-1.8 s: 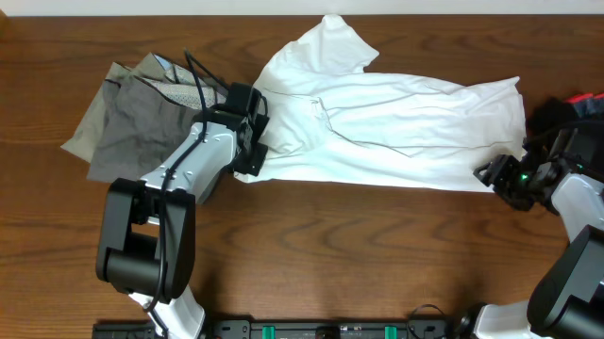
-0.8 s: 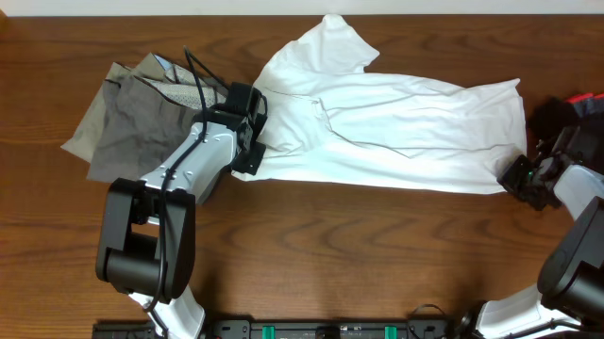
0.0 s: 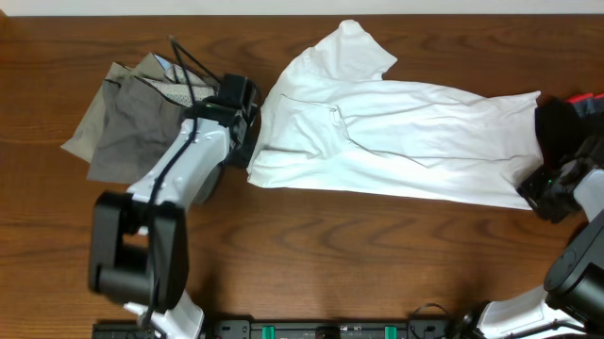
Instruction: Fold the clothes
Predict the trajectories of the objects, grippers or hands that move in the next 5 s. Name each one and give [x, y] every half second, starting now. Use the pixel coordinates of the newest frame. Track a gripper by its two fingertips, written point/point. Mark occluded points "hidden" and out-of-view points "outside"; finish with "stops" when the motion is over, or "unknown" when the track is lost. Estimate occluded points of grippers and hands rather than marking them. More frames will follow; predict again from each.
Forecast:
white t-shirt: [392, 131] [392, 131] [392, 131] [388, 136] [379, 142] [377, 149] stops
robot's left gripper: [219, 148]/[237, 154] [236, 140]/[266, 147] [251, 179]/[278, 183] [258, 196]/[259, 196] [242, 203]/[243, 203] [227, 206]/[239, 207] [218, 202]/[244, 204] [217, 190]/[244, 192] [214, 177]/[245, 179] [217, 168]/[249, 171] [218, 167]/[250, 169]
robot's right gripper: [521, 192]/[532, 203] [533, 158]/[551, 179] [514, 178]/[537, 202] [513, 184]/[533, 205] [515, 203]/[515, 203] [526, 207]/[540, 220] [504, 184]/[519, 198] [502, 182]/[507, 188] [494, 181]/[508, 197] [500, 173]/[500, 173] [501, 165]/[503, 168]

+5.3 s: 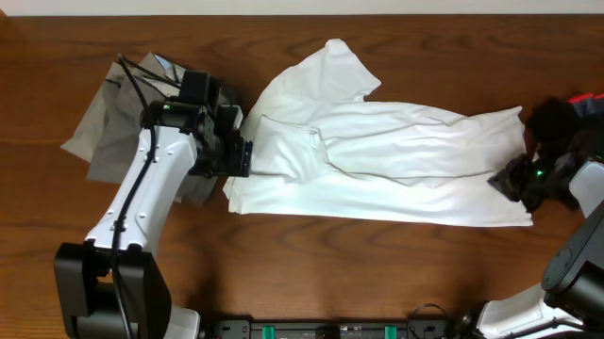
robot's left gripper: [218, 165]/[250, 167] [219, 164]/[250, 166] [219, 164]/[251, 166] [229, 164]/[254, 166] [252, 179]/[274, 183] [247, 192]/[269, 196] [239, 189]/[249, 192] [241, 196]/[242, 196] [237, 195]/[244, 197] [231, 181]/[250, 187] [231, 182]/[250, 187]
robot's right gripper: [489, 182]/[489, 182] [486, 175]/[486, 175] [496, 145]/[496, 145] [457, 161]/[457, 161] [402, 180]/[403, 180] [406, 153]/[406, 153] [370, 185]/[371, 185] [377, 161]/[379, 161] [397, 157]/[400, 157] [472, 187]/[489, 197] [497, 206]/[497, 206]

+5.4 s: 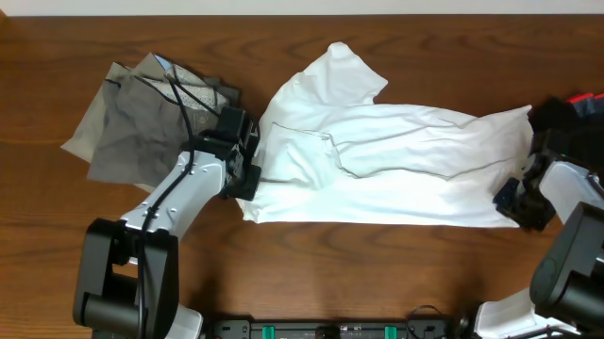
white t-shirt: [384, 156] [385, 156] [386, 156] [386, 156] [386, 156] [386, 156] [386, 157] [386, 157] [386, 159] [391, 169] [392, 172]
robot's left gripper: [229, 182]/[251, 188] [255, 132]/[291, 141] [253, 116]/[291, 127] [260, 77]/[297, 86] [290, 48]/[320, 56] [320, 49]/[344, 62] [318, 60]/[336, 72] [323, 74]/[324, 74] [321, 69]/[322, 69] [313, 132]/[317, 134] [302, 104]/[331, 122]
robot's right gripper: [506, 213]/[519, 222] [496, 130]/[533, 153] [507, 155]/[524, 168] [508, 98]/[525, 116] [497, 103]/[518, 121] [482, 118]/[503, 132] [473, 124]/[493, 135] [473, 123]/[492, 133] [474, 118]/[493, 127] [474, 114]/[495, 124] [474, 107]/[497, 117]

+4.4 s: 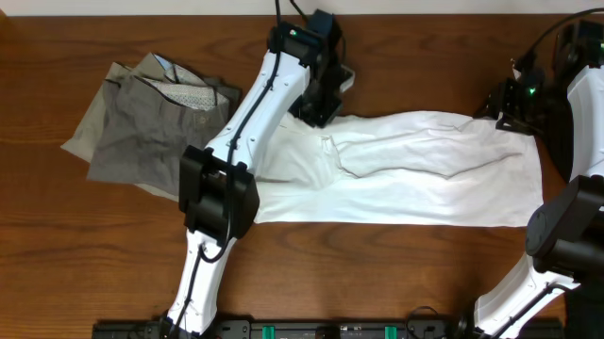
robot's left gripper: [318, 124]/[319, 125] [297, 108]/[326, 126] [316, 130]/[344, 146] [328, 141]/[342, 154] [323, 144]/[324, 145] [300, 153]/[301, 154] [304, 128]/[329, 149] [317, 119]/[335, 133] [323, 128]/[338, 140] [324, 136]/[334, 144] [323, 138]/[332, 145]

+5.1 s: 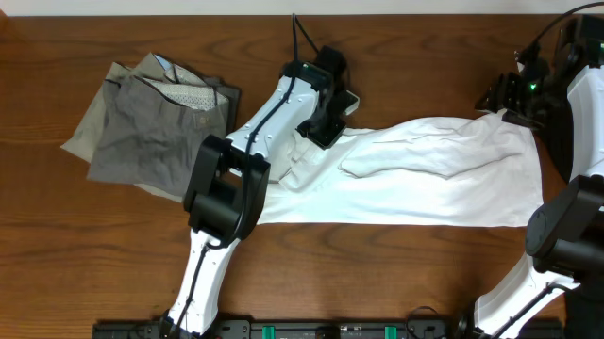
robot's left gripper: [322, 137]/[332, 144] [317, 124]/[339, 140] [319, 128]/[336, 139] [325, 134]/[334, 140] [331, 140]/[332, 141] [328, 134]/[329, 134] [327, 136]/[328, 137] [328, 133]/[329, 134] [327, 131]/[328, 132] [321, 124]/[322, 125] [314, 146]/[315, 147]
robot's right gripper: [476, 106]/[501, 117] [476, 106]/[501, 117] [476, 106]/[501, 117] [476, 106]/[500, 117] [476, 106]/[501, 117] [477, 99]/[505, 110] [483, 94]/[507, 104] [495, 95]/[519, 106] [505, 111]/[505, 111] [550, 108]/[550, 108] [545, 146]/[545, 146]

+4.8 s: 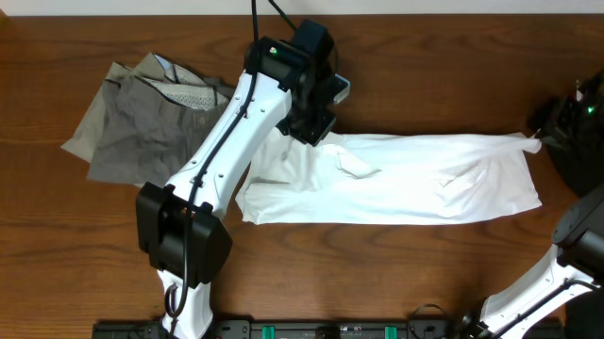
robot's left gripper: [314, 137]/[315, 137] [310, 157]/[311, 158] [296, 160]/[314, 172] [290, 180]/[310, 191] [265, 157]/[293, 161] [274, 180]/[308, 169] [304, 164]/[305, 164] [309, 160]/[314, 159] [272, 173]/[297, 162] [286, 181]/[295, 175] [291, 169]/[292, 168]
robot's right gripper: [539, 137]/[539, 137] [548, 151]/[550, 152] [542, 142]/[551, 149] [517, 127]/[536, 141] stops

